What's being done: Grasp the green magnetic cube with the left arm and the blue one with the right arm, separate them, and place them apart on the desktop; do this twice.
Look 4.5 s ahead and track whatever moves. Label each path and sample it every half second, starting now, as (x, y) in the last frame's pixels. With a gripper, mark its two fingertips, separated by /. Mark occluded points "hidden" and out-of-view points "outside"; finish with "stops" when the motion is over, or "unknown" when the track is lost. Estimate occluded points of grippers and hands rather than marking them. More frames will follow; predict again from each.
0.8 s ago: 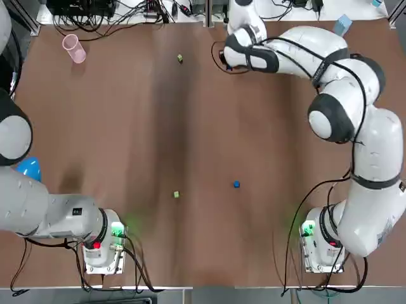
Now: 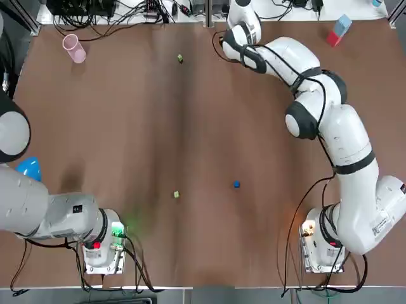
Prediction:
right gripper: (224, 53)/(230, 51) (224, 53)/(232, 52) (223, 50)/(240, 50) (227, 27)/(246, 25) outside outside outside outside outside (330, 13)/(354, 11)

